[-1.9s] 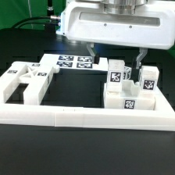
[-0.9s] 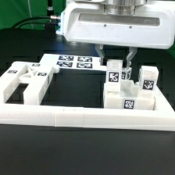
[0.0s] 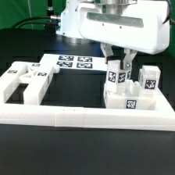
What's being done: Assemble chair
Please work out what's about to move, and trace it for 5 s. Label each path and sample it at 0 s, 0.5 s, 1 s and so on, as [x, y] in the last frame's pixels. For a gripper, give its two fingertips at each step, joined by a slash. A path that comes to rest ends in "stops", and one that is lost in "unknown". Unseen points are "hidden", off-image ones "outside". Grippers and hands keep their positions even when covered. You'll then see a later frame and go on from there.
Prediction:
gripper: [113, 65]/[123, 68] [115, 65]/[122, 69] [113, 66]/[116, 70] [115, 65]/[116, 71] [111, 64]/[122, 72] [107, 65]/[128, 71] [105, 65]/[134, 70] [101, 69]/[133, 71] [106, 70]/[126, 70] [109, 69]/[124, 70] [113, 69]/[124, 72]

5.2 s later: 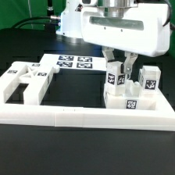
gripper: [114, 69]/[124, 72] [116, 69]/[122, 73] [112, 67]/[126, 75] [107, 68]/[131, 74] [103, 69]/[134, 72] [101, 70]/[134, 71] [100, 71]/[131, 69] [109, 70]/[123, 70] [109, 70]/[123, 71] [112, 69]/[124, 72] [115, 69]/[123, 72]

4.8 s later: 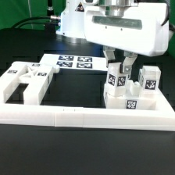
gripper: [114, 69]/[123, 72] [115, 69]/[124, 73] [108, 68]/[130, 75] [104, 69]/[133, 73] [102, 70]/[135, 72] [101, 71]/[133, 71] [109, 71]/[124, 71] [109, 71]/[123, 72] [109, 70]/[121, 72] [113, 69]/[120, 71] [115, 68]/[120, 72]

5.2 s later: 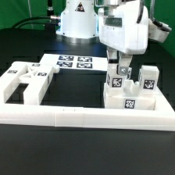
gripper: [113, 68]/[122, 73] [111, 68]/[127, 74] [106, 69]/[135, 74] [102, 70]/[134, 73] [101, 71]/[133, 72] [109, 71]/[123, 72] [109, 71]/[123, 72] [109, 70]/[123, 72] [111, 69]/[122, 71] [111, 68]/[123, 72] [105, 67]/[128, 73]

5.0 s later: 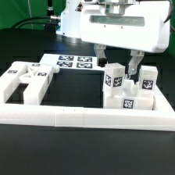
white chair leg: [114, 80] [114, 80] [114, 80] [114, 80] [114, 80] [114, 80] [113, 80] [109, 80] [109, 80] [106, 81] [104, 81]
white chair leg: [148, 82] [148, 82] [148, 82] [148, 82] [148, 82] [148, 82] [147, 82] [143, 83] [143, 83] [140, 85] [137, 87]
white chair seat: [128, 97] [128, 97] [128, 97] [128, 97] [128, 97] [128, 97] [127, 97] [124, 97] [123, 97] [122, 98] [120, 99]
gripper: [105, 67]/[128, 73] [102, 67]/[132, 72] [99, 68]/[131, 71] [98, 68]/[130, 71] [97, 68]/[130, 70] [95, 69]/[126, 69] [97, 69]/[120, 68] [102, 69]/[115, 69] [102, 69]/[115, 69] [103, 68]/[117, 70] [99, 67]/[111, 71]

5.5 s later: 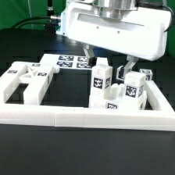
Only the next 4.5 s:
white chair leg: [101, 82] [102, 83] [102, 83] [102, 83] [102, 83] [102, 83] [102, 83] [101, 83] [98, 81] [94, 80]
white chair leg: [134, 89] [136, 89] [136, 89] [136, 89] [136, 89] [136, 89] [136, 89] [135, 89] [131, 88] [127, 87]
white chair seat: [118, 99] [118, 100] [118, 100] [118, 100] [118, 100] [118, 100] [118, 100] [118, 100] [115, 99] [111, 98]
gripper: [95, 67]/[122, 75] [96, 68]/[124, 76] [97, 58]/[125, 64] [93, 62]/[121, 68] [93, 73]/[120, 80] [93, 80]/[120, 88] [92, 84]/[119, 91] [92, 85]/[118, 93] [100, 88]/[116, 92] [103, 88]/[113, 91]

